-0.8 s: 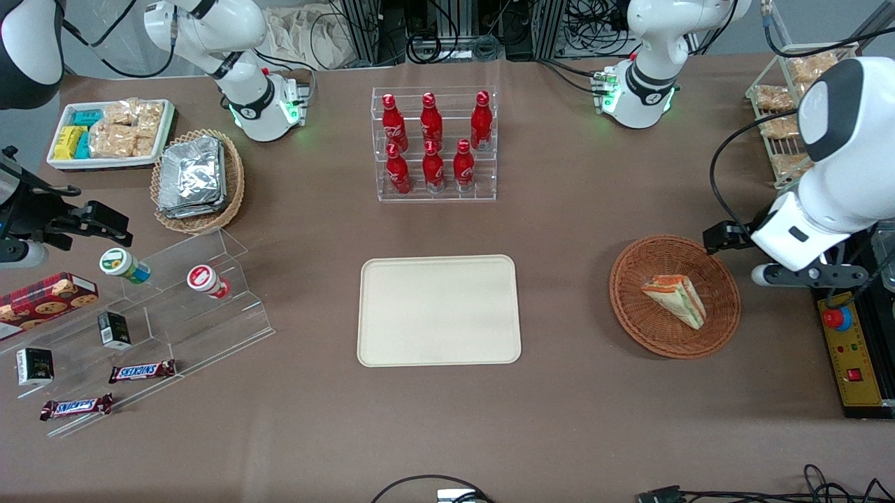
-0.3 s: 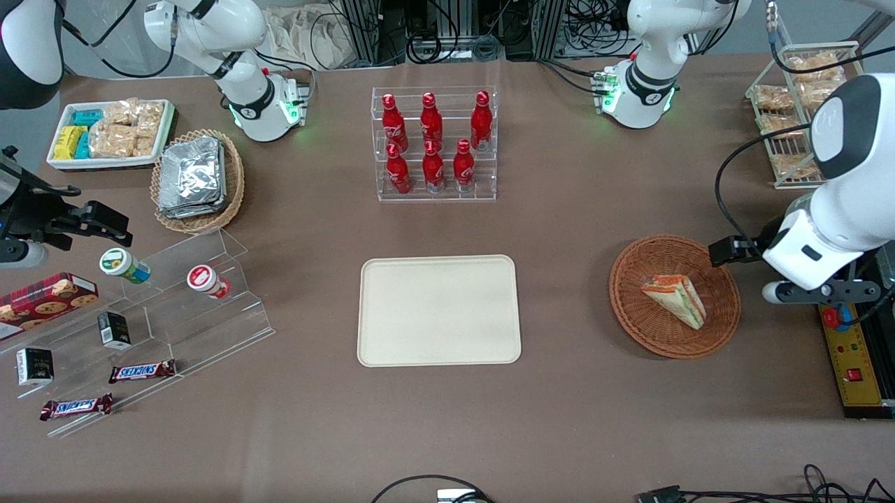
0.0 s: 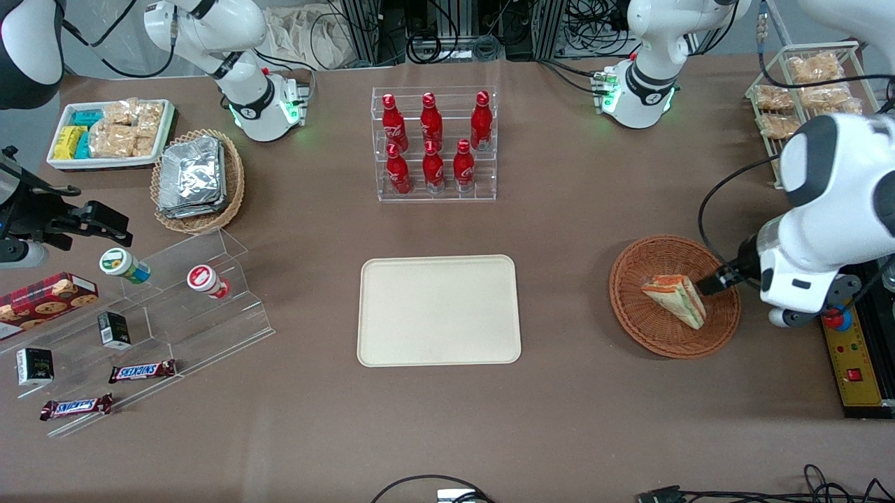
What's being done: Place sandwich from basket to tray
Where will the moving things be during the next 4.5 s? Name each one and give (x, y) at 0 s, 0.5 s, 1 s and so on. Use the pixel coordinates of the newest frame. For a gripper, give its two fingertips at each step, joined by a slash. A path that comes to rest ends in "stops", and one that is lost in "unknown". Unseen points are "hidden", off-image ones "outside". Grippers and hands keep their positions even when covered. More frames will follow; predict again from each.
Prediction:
wrapped triangular sandwich: (675, 299) (675, 299) (675, 299) (684, 298) (695, 294) (550, 304) hidden hidden hidden (491, 312)
gripper: (703, 284)/(744, 261) (680, 303)/(704, 275) (672, 301)/(694, 274) (679, 299)/(688, 287) (695, 291)/(702, 284) (540, 290)/(549, 288) (493, 302)/(500, 301) (483, 304)/(510, 302) (544, 295)/(588, 284) (618, 239)/(665, 230)

